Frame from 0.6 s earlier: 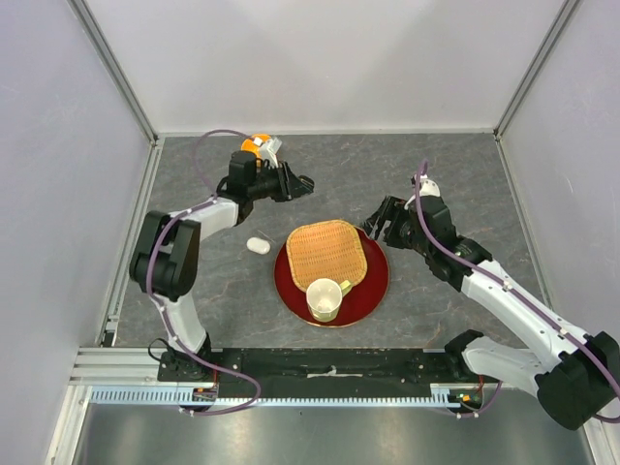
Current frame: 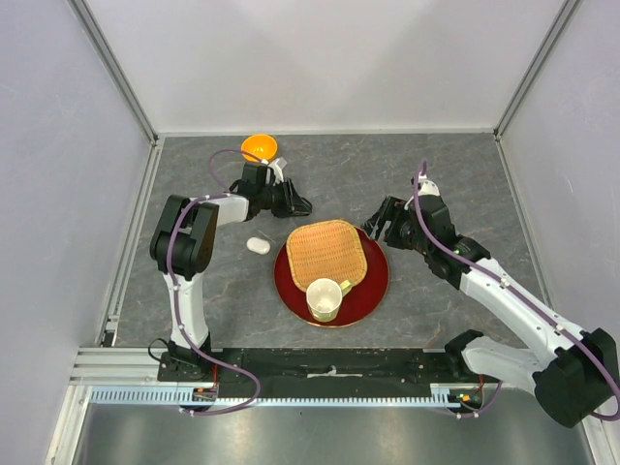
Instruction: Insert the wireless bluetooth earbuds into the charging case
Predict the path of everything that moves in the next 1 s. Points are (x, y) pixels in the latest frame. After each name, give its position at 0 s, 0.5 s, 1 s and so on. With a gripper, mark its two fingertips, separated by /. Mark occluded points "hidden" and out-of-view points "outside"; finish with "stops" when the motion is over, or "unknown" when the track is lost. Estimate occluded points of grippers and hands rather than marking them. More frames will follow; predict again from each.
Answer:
robot's left gripper: (306, 213)/(311, 211) (298, 210)/(310, 204) (265, 199)/(287, 192)
robot's right gripper: (364, 225)/(386, 231) (364, 226)/(386, 232) (379, 218)/(407, 228)

